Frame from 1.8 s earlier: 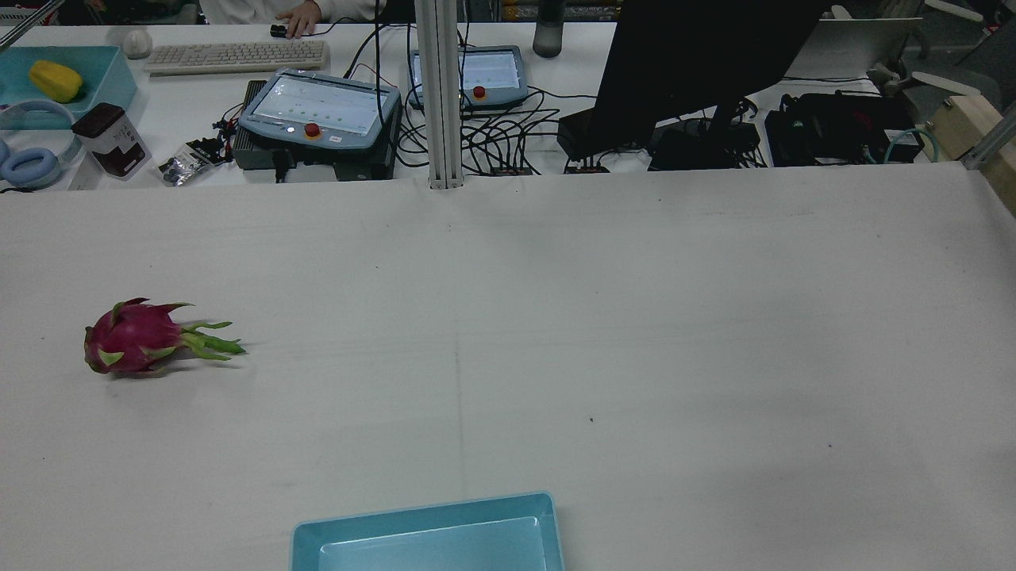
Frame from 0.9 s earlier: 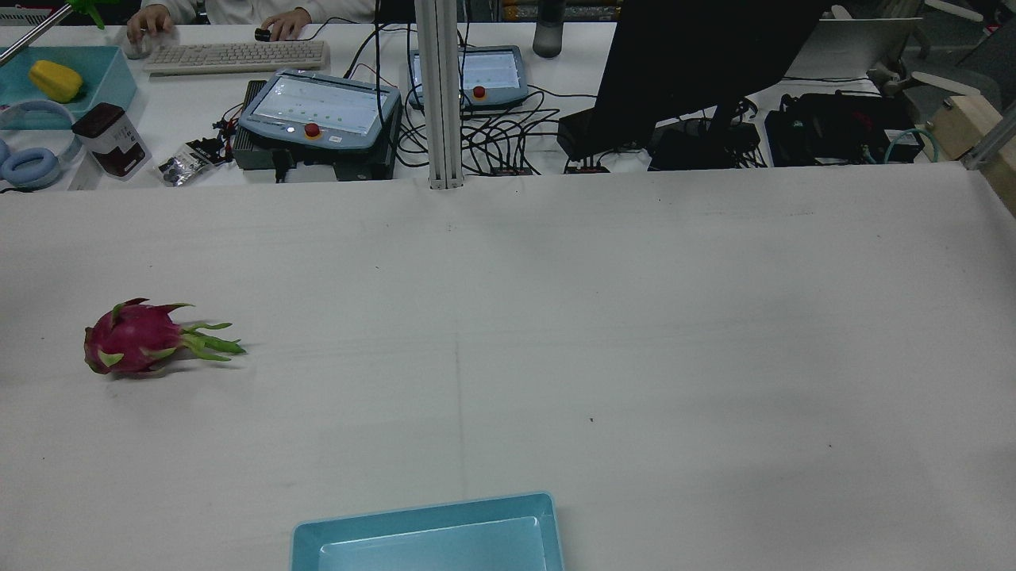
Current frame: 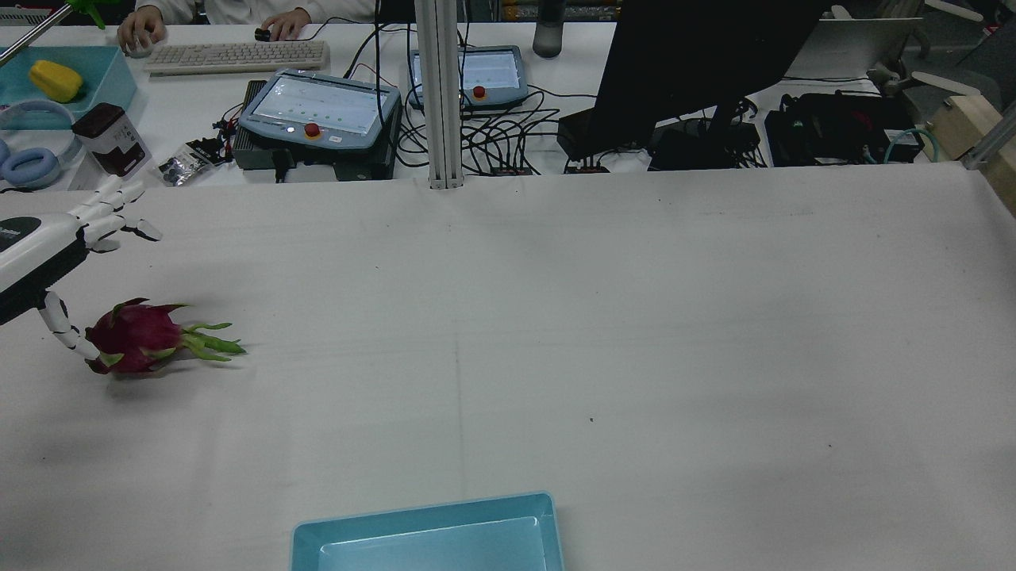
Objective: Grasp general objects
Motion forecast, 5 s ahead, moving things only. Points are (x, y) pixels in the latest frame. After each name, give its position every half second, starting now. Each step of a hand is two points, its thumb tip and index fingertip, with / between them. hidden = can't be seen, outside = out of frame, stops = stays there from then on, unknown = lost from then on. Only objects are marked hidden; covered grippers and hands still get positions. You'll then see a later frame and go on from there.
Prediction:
pink dragon fruit: (144, 338) (144, 338) (144, 338) (145, 337) (146, 336) (145, 333) (146, 335) (144, 334) (141, 331) (117, 325) (45, 290)
white five-fingered robot hand: (102, 368)/(159, 238) (108, 378)/(170, 248) (115, 388)/(182, 259) (126, 394)/(190, 266) (138, 396)/(194, 269) (139, 393)/(185, 268) (146, 392)/(168, 290) (147, 391)/(162, 298) (144, 391)/(161, 297) (124, 387)/(133, 286) outside

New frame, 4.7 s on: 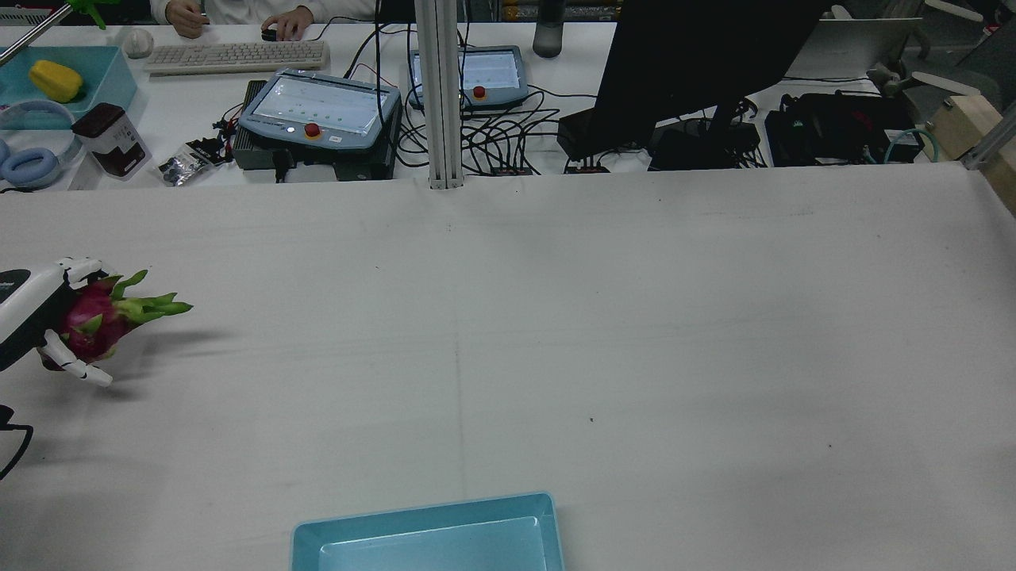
pink dragon fruit: (98, 320) (0, 263) (24, 282) (105, 350) (179, 429) (246, 500) (292, 551) (313, 568) hidden hidden hidden
white five-fingered robot hand: (110, 382)/(108, 278) outside outside (121, 469)/(178, 344) (153, 524)/(221, 398) (198, 566)/(288, 474) (236, 569)/(332, 539) (263, 569)/(351, 567) (272, 569)/(362, 569) stops

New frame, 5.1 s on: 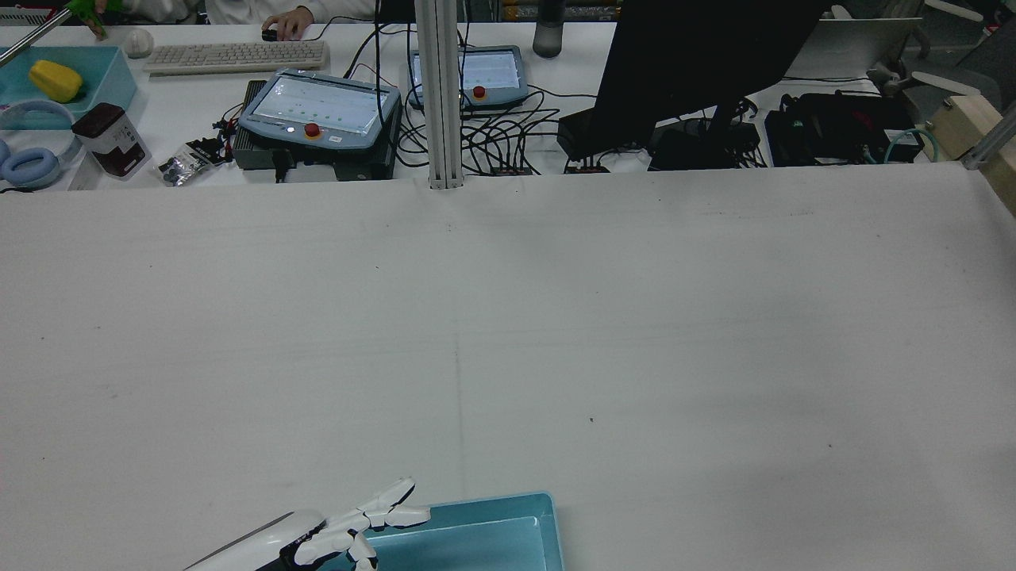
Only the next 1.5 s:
white five-fingered robot hand: (278, 569)/(370, 569) (286, 569)/(381, 569) (285, 569)/(384, 569) (265, 569)/(387, 550)

